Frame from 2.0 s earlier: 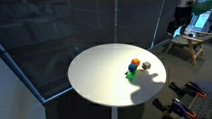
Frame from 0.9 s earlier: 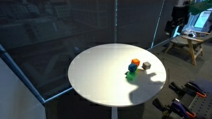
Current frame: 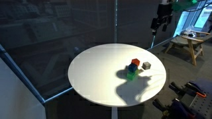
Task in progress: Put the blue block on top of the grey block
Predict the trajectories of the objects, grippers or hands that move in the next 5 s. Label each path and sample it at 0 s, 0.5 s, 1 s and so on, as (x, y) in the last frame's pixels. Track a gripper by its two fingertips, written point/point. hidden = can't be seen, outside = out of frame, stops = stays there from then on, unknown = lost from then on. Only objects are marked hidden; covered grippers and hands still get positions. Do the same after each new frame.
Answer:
gripper: (164, 32)/(155, 35) (154, 35)/(145, 38) (144, 37)/(137, 40) (140, 39)/(133, 42) (139, 40)/(132, 43) (139, 40)/(132, 43) (139, 40)/(132, 43) (139, 40)/(132, 43) (139, 40)/(132, 43) (139, 40)/(132, 43) (140, 43)/(132, 46)

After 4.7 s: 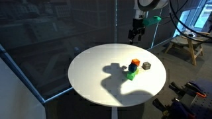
gripper: (139, 41)/(132, 44) (140, 45)/(133, 48) (140, 49)/(133, 53) (140, 54)/(133, 58) (139, 56)/(132, 60) (141, 57)/(134, 61) (141, 59)/(134, 63) (140, 62)/(134, 66) stops

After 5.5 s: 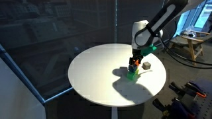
blue block: (132, 68) (132, 68) (132, 68) (132, 68) (133, 68) (133, 68) (133, 66) (134, 63) (135, 62) (137, 60) (139, 58)
gripper: (139, 64)/(133, 68) (139, 64)/(133, 68) (139, 65)/(132, 69) (138, 66)/(133, 69) (137, 67)/(134, 69) (138, 67)/(134, 70) (138, 64)/(134, 67) (138, 61)/(134, 64) (140, 60)/(136, 63) (142, 59)/(138, 61) (144, 56)/(140, 59)

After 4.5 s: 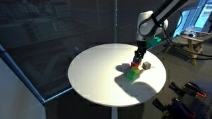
blue block: (137, 60) (139, 58) (142, 56) (145, 55) (147, 57) (147, 59) (147, 59) (147, 59) (147, 59) (148, 61) (148, 61)
gripper: (142, 58)/(138, 61) (144, 56)/(140, 58) (146, 54)/(143, 56) (151, 54)/(147, 56) (152, 56)/(148, 58) (152, 59)/(148, 60) (152, 58)/(148, 60) (152, 58)/(148, 60) (152, 59)/(147, 61) (153, 59)/(147, 61) (154, 58)/(147, 61)

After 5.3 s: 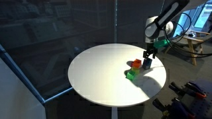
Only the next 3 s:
gripper: (154, 59)/(147, 62) (153, 56)/(146, 59) (151, 53)/(145, 57) (148, 52)/(142, 56) (148, 54)/(142, 58) (148, 56)/(141, 60) (148, 57)/(141, 61)

